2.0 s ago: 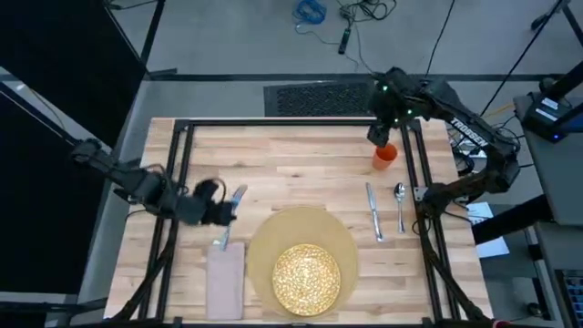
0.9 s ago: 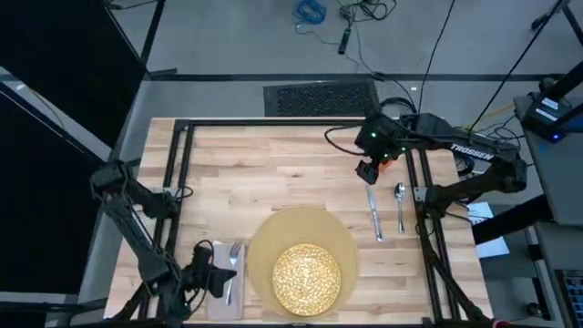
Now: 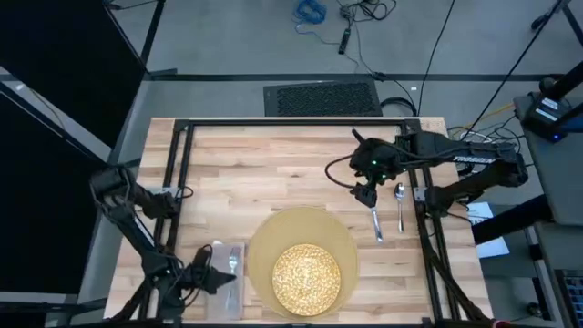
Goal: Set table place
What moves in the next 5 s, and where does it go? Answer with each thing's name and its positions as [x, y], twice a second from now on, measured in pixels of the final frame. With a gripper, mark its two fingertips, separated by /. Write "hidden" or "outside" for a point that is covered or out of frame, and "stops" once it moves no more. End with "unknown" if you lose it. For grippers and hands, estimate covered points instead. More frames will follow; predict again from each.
left gripper: [237, 276]/[235, 279] [230, 277]/[227, 280] [229, 273]/[227, 278] [222, 270]/[219, 278] [227, 266]/[219, 276] [226, 268]/[217, 279] [227, 271]/[217, 281] [230, 272]/[220, 282] stops
right gripper: [352, 130]/[354, 128] [351, 130]/[353, 128] [350, 132]/[352, 131] [349, 138]/[352, 137] [349, 142]/[352, 140] [349, 150]/[352, 149] stops

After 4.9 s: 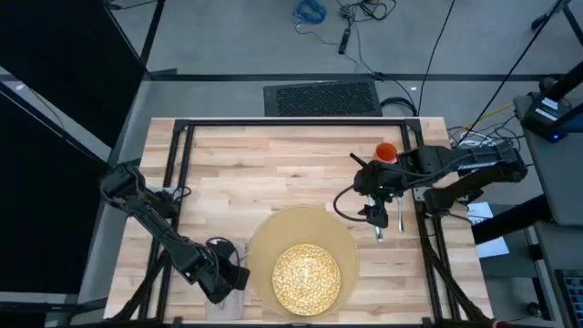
right gripper: [349, 154]/[352, 152] [350, 156]/[352, 154] [350, 165]/[353, 163] [350, 165]/[353, 163] [350, 165]/[353, 163] [349, 165]/[352, 164] [349, 166]/[352, 164] [349, 166]/[352, 164] [350, 169]/[352, 167] stops

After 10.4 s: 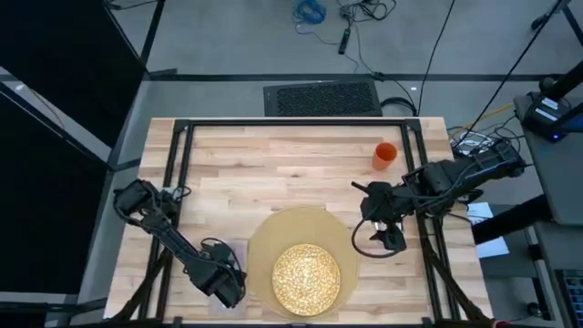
silver table knife: [374, 212] [374, 212] [374, 212] [374, 212] [374, 212] [374, 212] [374, 212] [374, 213] [375, 213] [374, 217] [370, 233]
left gripper: [230, 273]/[217, 280] [240, 245]/[226, 251] [251, 216]/[236, 221] [261, 188]/[245, 192] [272, 152]/[268, 153] [283, 140]/[286, 147] [277, 143]/[280, 150] [273, 145]/[276, 152] [271, 148]/[274, 154] [270, 148]/[272, 155] [265, 145]/[267, 152]
right gripper: [351, 184]/[353, 181] [356, 173]/[360, 170] [362, 162]/[366, 159] [368, 151]/[373, 148] [369, 196]/[381, 191] [369, 208]/[382, 205] [369, 213]/[380, 210] [371, 215]/[379, 213] [373, 217]/[378, 215] [373, 220]/[377, 219] [369, 235]/[373, 235]

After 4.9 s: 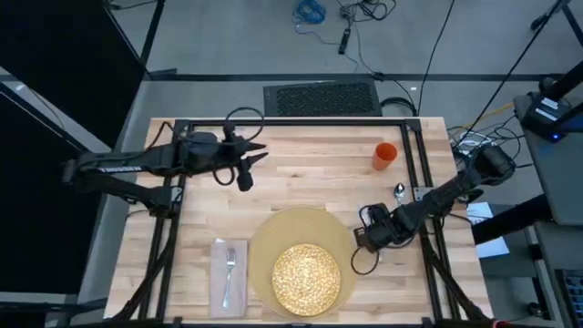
silver table knife: [371, 233] [368, 233] [368, 234] [368, 234] [368, 234] [369, 234] [368, 233] [366, 237] [364, 246] [363, 252] [366, 257]
left gripper: [267, 146]/[269, 153] [258, 141]/[261, 149] [257, 140]/[260, 147] [257, 139]/[260, 145] [257, 138]/[260, 144] [257, 138]/[260, 144] [257, 138]/[260, 144] [256, 139]/[259, 146] [255, 142]/[257, 149] [253, 146]/[256, 152] [250, 144]/[252, 151]
right gripper: [369, 235]/[373, 234] [367, 237]/[372, 236] [367, 236]/[371, 235] [366, 234]/[370, 234] [365, 233]/[370, 232] [367, 236]/[372, 235] [367, 237]/[372, 236] [365, 241]/[370, 240] [363, 250]/[367, 249] [362, 257]/[366, 256] [362, 259]/[370, 258]

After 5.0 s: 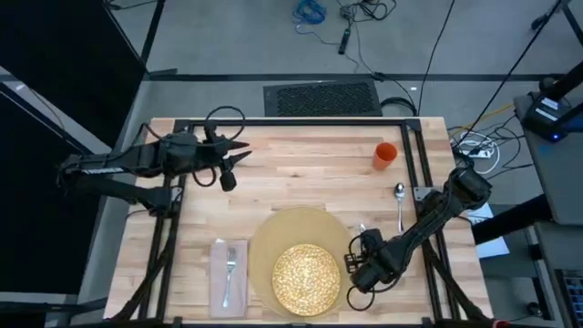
silver spoon: [400, 207] [400, 207] [400, 207] [400, 207] [400, 207] [400, 207] [400, 207] [400, 207] [401, 204] [404, 200] [381, 208]
right gripper: [362, 259]/[370, 258] [361, 241]/[373, 240] [377, 194]/[388, 194] [387, 182]/[398, 183] [389, 192]/[402, 194] [390, 196]/[403, 197] [393, 194]/[404, 195] [395, 193]/[402, 193] [394, 193]/[398, 191] [395, 191]/[400, 190] [373, 199]/[377, 197]

